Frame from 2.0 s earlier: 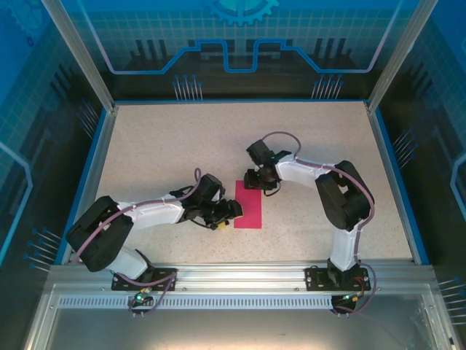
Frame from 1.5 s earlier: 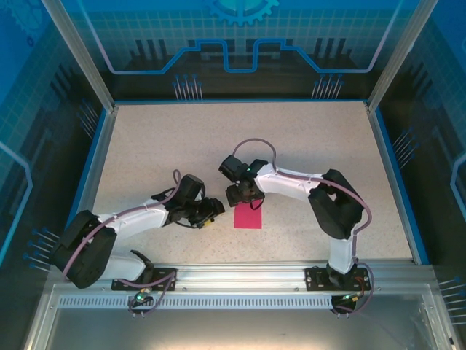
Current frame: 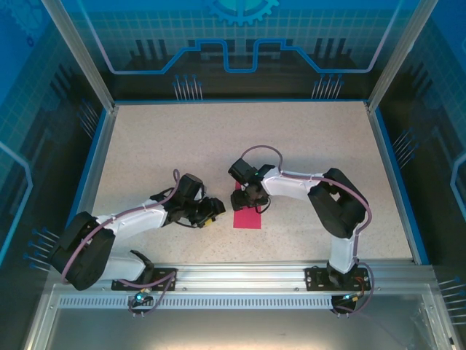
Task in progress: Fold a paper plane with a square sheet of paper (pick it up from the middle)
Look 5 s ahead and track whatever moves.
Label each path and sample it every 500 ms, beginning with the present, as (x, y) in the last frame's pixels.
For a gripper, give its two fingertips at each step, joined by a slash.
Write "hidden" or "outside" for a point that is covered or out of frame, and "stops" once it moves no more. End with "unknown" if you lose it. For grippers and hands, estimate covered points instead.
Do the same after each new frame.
robot's left gripper: (214, 219)/(224, 212) (214, 219)/(224, 212) (217, 219)/(226, 213) (222, 220)/(231, 214) (230, 222)/(239, 217) (233, 225)/(243, 220) stops
robot's right gripper: (239, 206)/(254, 203) (240, 207)/(254, 203) (241, 206)/(254, 203) (246, 205)/(254, 203) (249, 204)/(254, 203) stops

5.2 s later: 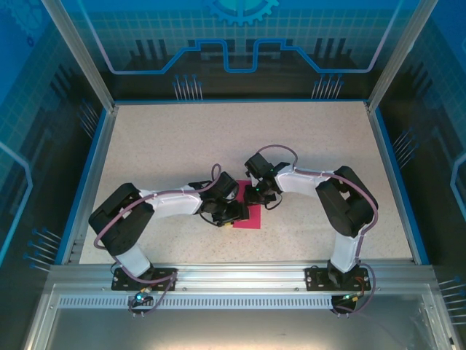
robot's left gripper: (233, 223)/(246, 219) (238, 222)/(247, 220) (239, 216)/(245, 214) (234, 214)/(240, 213) (229, 216)/(235, 215) (206, 208)/(216, 203) (191, 209)/(203, 201) (192, 208)/(203, 200) (192, 208)/(204, 200) (196, 207)/(207, 199) (197, 207)/(208, 199)
robot's right gripper: (249, 205)/(255, 204) (248, 205)/(253, 204) (246, 203)/(251, 203) (245, 203)/(250, 203) (245, 203)/(250, 203) (238, 204)/(250, 201) (231, 218)/(249, 209) (229, 220)/(249, 210) (232, 218)/(249, 210) stops

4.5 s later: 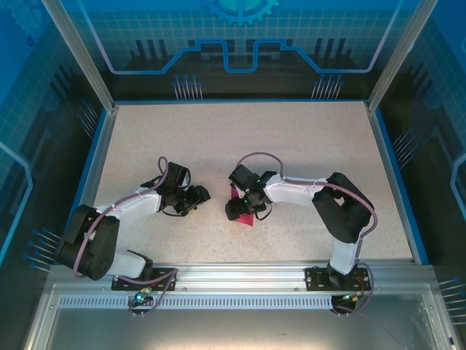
robot's left gripper: (196, 207)/(207, 199) (197, 207)/(208, 199) (197, 207)/(208, 200) (199, 206)/(210, 199) (199, 206)/(210, 198) (197, 207)/(209, 199) (197, 207)/(209, 199) (203, 205)/(214, 197) (203, 205)/(214, 197) (209, 203)/(219, 195) (223, 203)/(230, 198)
robot's right gripper: (233, 216)/(250, 210) (233, 215)/(250, 210) (233, 215)/(250, 210) (234, 213)/(250, 210) (231, 219)/(250, 210) (232, 220)/(249, 210) (232, 218)/(249, 210) (234, 216)/(249, 209) (238, 216)/(249, 210) (240, 209)/(246, 208) (242, 208)/(246, 207)

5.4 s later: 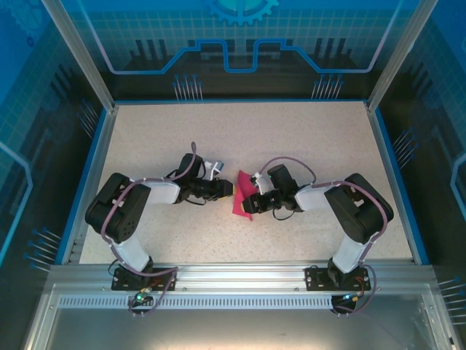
robot's right gripper: (242, 208)/(246, 207) (242, 208)/(246, 207) (242, 208)/(246, 207) (246, 207)/(251, 207) (248, 207)/(252, 206) (240, 204)/(251, 202) (232, 211)/(244, 205) (238, 210)/(246, 206) (238, 207)/(240, 206) (241, 206)/(242, 205) (242, 204)/(242, 204)

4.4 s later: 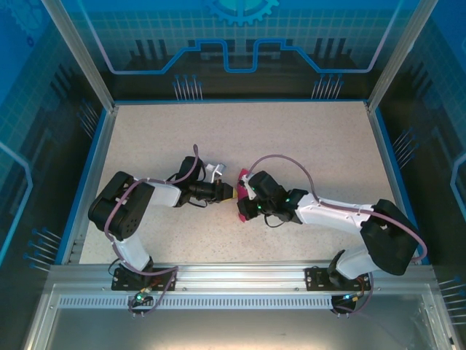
robot's left gripper: (236, 196)/(237, 196) (236, 196)/(237, 196) (230, 191)/(233, 190) (232, 197)/(237, 196) (233, 205)/(239, 203) (234, 205)/(240, 203) (235, 205)/(240, 203) (235, 203)/(241, 201) (239, 204)/(243, 203) (241, 204)/(244, 203) (243, 205)/(245, 204)
robot's right gripper: (240, 206)/(241, 205) (242, 204)/(242, 204) (247, 201)/(247, 201) (250, 201)/(250, 201) (250, 202)/(250, 202) (245, 203)/(252, 202) (246, 203)/(249, 203) (251, 202)/(251, 202) stops

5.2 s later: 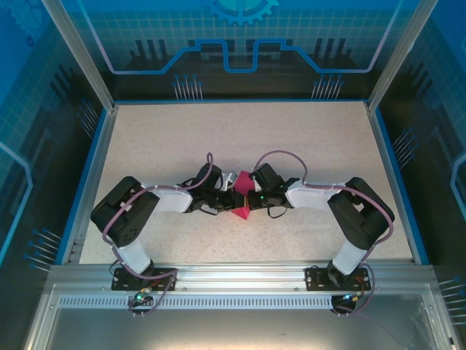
robot's right gripper: (251, 201)/(251, 201) (250, 201)/(250, 201) (251, 202)/(251, 202) (251, 202)/(251, 202) (251, 201)/(251, 201) (252, 192)/(257, 191) (253, 200)/(253, 200) (251, 201)/(251, 201) stops

